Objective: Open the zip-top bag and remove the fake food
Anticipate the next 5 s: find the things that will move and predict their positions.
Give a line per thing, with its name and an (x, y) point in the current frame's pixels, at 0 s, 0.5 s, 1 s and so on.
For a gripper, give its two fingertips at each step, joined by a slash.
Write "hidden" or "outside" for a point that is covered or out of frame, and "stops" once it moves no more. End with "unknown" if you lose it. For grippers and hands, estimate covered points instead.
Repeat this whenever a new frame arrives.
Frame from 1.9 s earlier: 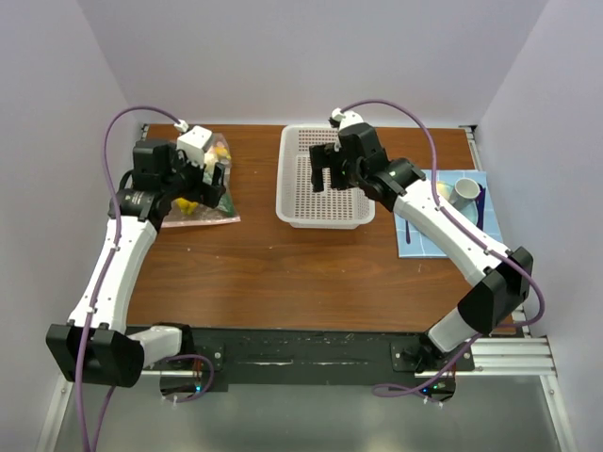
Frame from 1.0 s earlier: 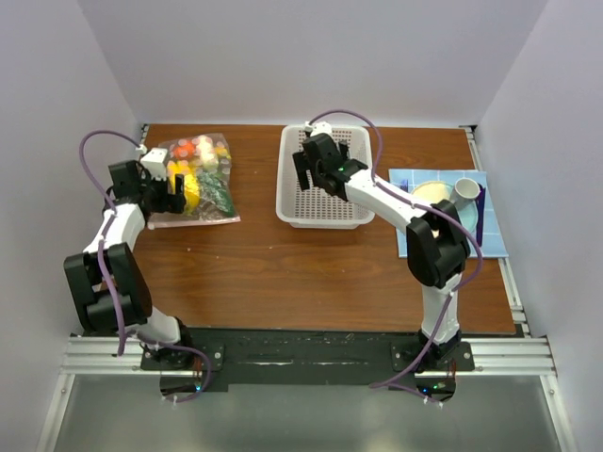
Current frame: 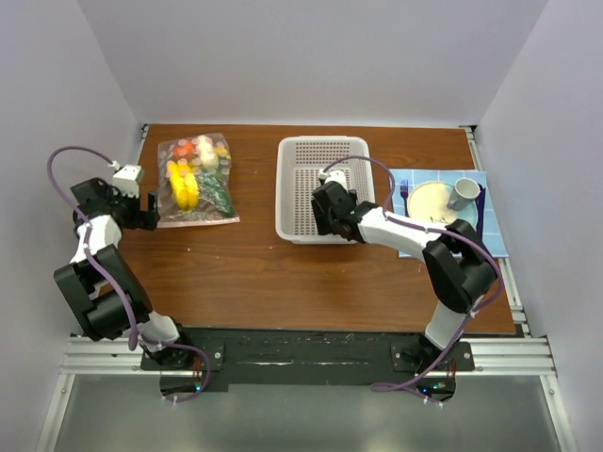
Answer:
clear zip-top bag with fake food: (196, 181) (196, 181) (196, 181) (196, 181) (197, 179) (198, 166) (203, 217) (212, 234) (222, 240) (235, 225) (246, 228)
white perforated basket: (325, 189) (326, 196) (327, 202) stops
yellow toy bananas: (183, 186) (183, 186) (183, 186) (183, 184) (184, 182) (190, 168) (200, 208) (210, 230) (219, 240) (236, 222) (247, 226)
toy orange: hidden hidden hidden hidden hidden hidden (189, 228) (197, 238) (206, 244) (220, 231) (229, 233)
green toy cucumber: (217, 193) (217, 193) (217, 193) (217, 193) (217, 191) (217, 167) (225, 216) hidden (247, 249) (263, 228) (273, 234)
robot's left gripper: (129, 211)/(160, 216) (143, 227)/(170, 236) (144, 229)/(171, 243) (152, 209)/(176, 229) (160, 211)/(168, 218) (155, 177)/(155, 178) (163, 181)/(163, 182) (177, 199)/(177, 199) (185, 207)/(185, 207) (163, 145)/(196, 179) (172, 171)/(197, 198)
robot's right gripper: (326, 225)/(348, 219) (327, 241)/(350, 235) (315, 224)/(345, 214) (310, 226)/(339, 215) (311, 221)/(338, 211) (296, 223)/(325, 206) (237, 207)/(262, 171) (212, 225)/(226, 186) (205, 235)/(213, 210) (224, 197)/(224, 197) (242, 200)/(242, 200)

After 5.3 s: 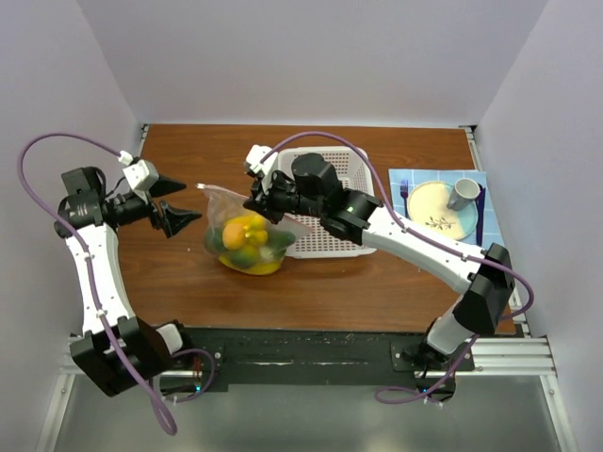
clear zip-top bag with fake food: (252, 231) (252, 231) (252, 232) (252, 234) (248, 233) (234, 240) (236, 251) (239, 254) (240, 253) (238, 252) (236, 242)
yellow toy bananas: (253, 229) (253, 229) (254, 230) (254, 231) (251, 230) (237, 242) (237, 254) (241, 259) (243, 260) (242, 256) (240, 249)
toy orange: (234, 235) (234, 236) (234, 238) (235, 239) (232, 233) (221, 232) (224, 240) (228, 243) (230, 243) (229, 240) (226, 235)
green toy cucumber: (278, 239) (278, 239) (279, 240) (281, 240) (276, 244) (256, 260) (256, 271) (260, 274) (260, 275) (259, 273) (259, 265)
robot's left gripper: (186, 185)/(201, 211) (196, 191)/(211, 223) (209, 194)/(218, 224) (214, 197)/(217, 208) (212, 195)/(212, 195) (212, 197)/(212, 197) (214, 204)/(214, 204) (216, 212)/(216, 212) (213, 205)/(218, 220) (216, 206)/(216, 206) (211, 193)/(211, 193)
robot's right gripper: (245, 203)/(245, 203) (246, 202)/(246, 202) (244, 207)/(244, 207) (245, 207)/(245, 207) (250, 207)/(254, 200) (222, 197)/(231, 174) (211, 216)/(218, 194) (207, 211)/(211, 201) (210, 205)/(211, 203) (211, 206)/(212, 204) (222, 200)/(223, 197)

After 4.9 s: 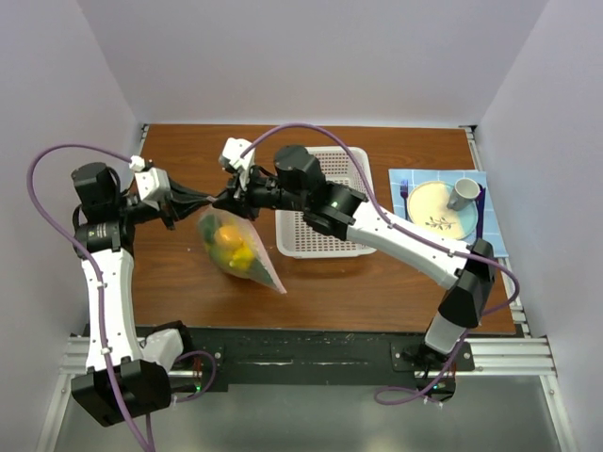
clear zip-top bag with fake food: (236, 247) (233, 229) (207, 208) (212, 231) (218, 246) (218, 246) (214, 253) (202, 263) (204, 269) (212, 273) (213, 277)
yellow toy bananas: (241, 253) (237, 237) (219, 214) (214, 228) (214, 242) (214, 242) (214, 247) (216, 255) (225, 264) (223, 268) (222, 271)
toy orange: (228, 237) (221, 226) (199, 205) (200, 233) (203, 263) (204, 264) (212, 273) (219, 286) (223, 292) stops
green toy cucumber: (259, 269) (260, 252) (241, 224) (240, 236) (239, 239) (236, 236) (234, 237) (232, 242) (236, 249) stops
robot's left gripper: (213, 196)/(213, 196) (207, 186)/(207, 186) (180, 162)/(180, 162) (190, 203)/(190, 203) (196, 237)/(196, 237) (197, 236)/(197, 236) (204, 239)/(210, 252) (183, 217)/(192, 229) (187, 243)/(195, 253) (192, 258)/(195, 262) (192, 268)/(192, 269)
robot's right gripper: (215, 202)/(216, 200) (243, 209)/(244, 207) (265, 233)/(266, 231) (271, 249)/(287, 230) (254, 247)/(258, 242) (245, 252)/(248, 250) (237, 253)/(241, 249) (231, 293)/(248, 276) (240, 300)/(259, 281) (245, 300)/(265, 283) (247, 284)/(251, 281)

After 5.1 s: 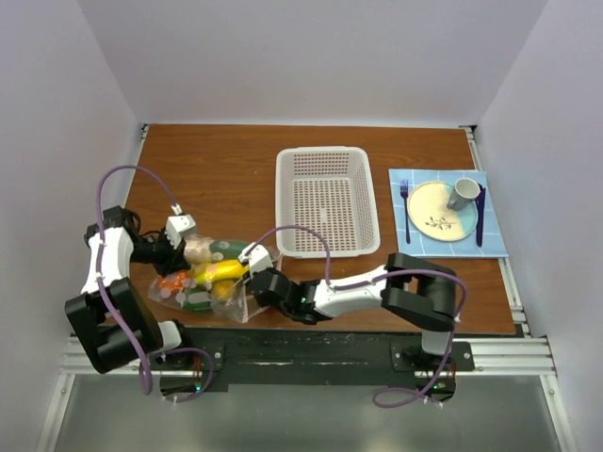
clear zip-top bag with fake food: (213, 278) (220, 283) (227, 285) (225, 285) (218, 283) (218, 283) (216, 283) (211, 278) (209, 276) (211, 281) (211, 282)
yellow toy bananas: (222, 271) (232, 280) (236, 283) (238, 284) (242, 283) (241, 284) (241, 289) (262, 284) (279, 261) (288, 229) (313, 212)
toy orange: (223, 291) (234, 297) (243, 302) (240, 308) (235, 311) (234, 311) (235, 314) (257, 308) (283, 294) (295, 279) (291, 279)
green toy cucumber: (236, 250) (245, 259) (254, 262) (254, 265) (247, 266) (246, 266) (244, 267) (237, 264) (233, 266) (235, 274) (236, 275)
robot's left gripper: (190, 265)/(190, 266) (169, 235)/(169, 235) (183, 260)/(192, 273) (190, 263)/(190, 263) (180, 256)/(180, 256) (179, 257)/(179, 257) (177, 258)/(177, 258) (174, 255)/(174, 255) (164, 249)/(164, 249) (165, 255)/(165, 255) (165, 256)/(165, 256)
robot's right gripper: (251, 286)/(256, 282) (268, 288)/(273, 284) (271, 298)/(276, 294) (268, 300)/(275, 295) (275, 299)/(281, 294) (266, 305)/(285, 291) (270, 302)/(277, 296) (282, 297)/(286, 295) (322, 283)/(325, 281) (333, 215)/(337, 214) (324, 229)/(355, 220)

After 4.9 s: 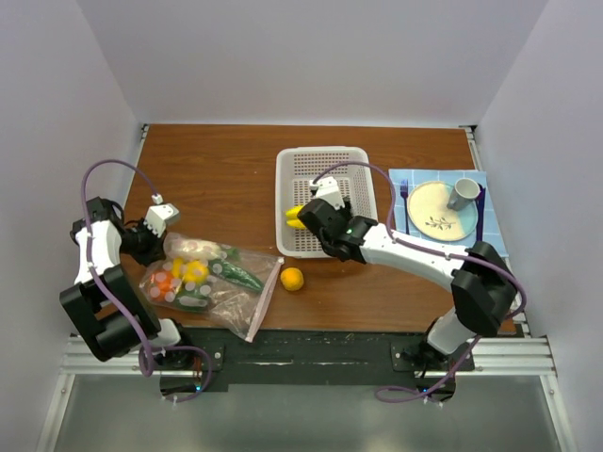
yellow toy bananas: (310, 217) (329, 191) stops
toy orange: (292, 279) (288, 281) hidden hidden hidden hidden (348, 205) (347, 217) stops
robot's left gripper: (165, 256)/(165, 256) (165, 256)/(165, 256) (166, 257)/(166, 257) (161, 246)/(161, 246) (156, 246)/(156, 246) (154, 256)/(154, 256) (151, 257)/(151, 257) (164, 254)/(164, 254) stops
robot's right gripper: (330, 227)/(348, 222) (302, 239)/(335, 222) (287, 303)/(312, 280) (280, 289)/(307, 268) (289, 288)/(300, 280) (308, 219)/(324, 215) (301, 243)/(330, 230) (277, 293)/(287, 283) (260, 313)/(274, 294) (247, 310)/(262, 288) (250, 302)/(256, 295)

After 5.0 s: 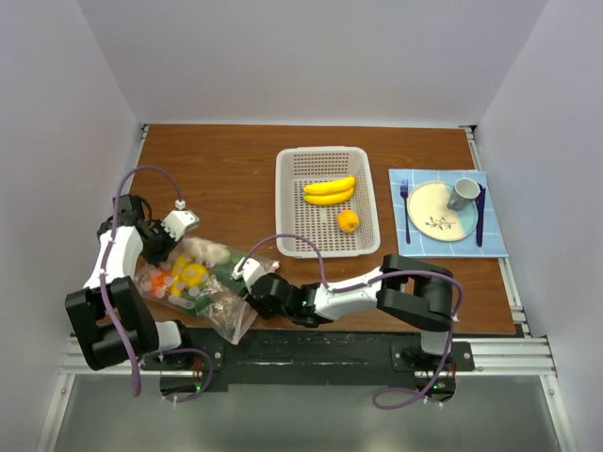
clear zip-top bag with fake food: (203, 283) (200, 273) (198, 270) (197, 260) (205, 276) (204, 278) (203, 278) (203, 280) (202, 285) (204, 287) (206, 289)
green toy cucumber: (236, 282) (270, 303) (312, 256) hidden hidden (323, 243) stops
robot's left gripper: (166, 258)/(166, 258) (157, 244)/(157, 244) (157, 230)/(157, 230) (162, 222)/(162, 222) (160, 246)/(160, 246) (163, 255)/(163, 255) (166, 255)/(166, 255) (176, 258)/(176, 258) (184, 268)/(184, 268) stops
robot's right gripper: (252, 302)/(256, 295) (284, 325)/(290, 317) (328, 260)/(338, 255) (320, 241)/(352, 231) (286, 267)/(316, 246) (265, 300)/(287, 277) (252, 303)/(272, 281) (231, 300)/(253, 278) (223, 293)/(247, 269) (237, 279)/(261, 259) (245, 284)/(267, 267)

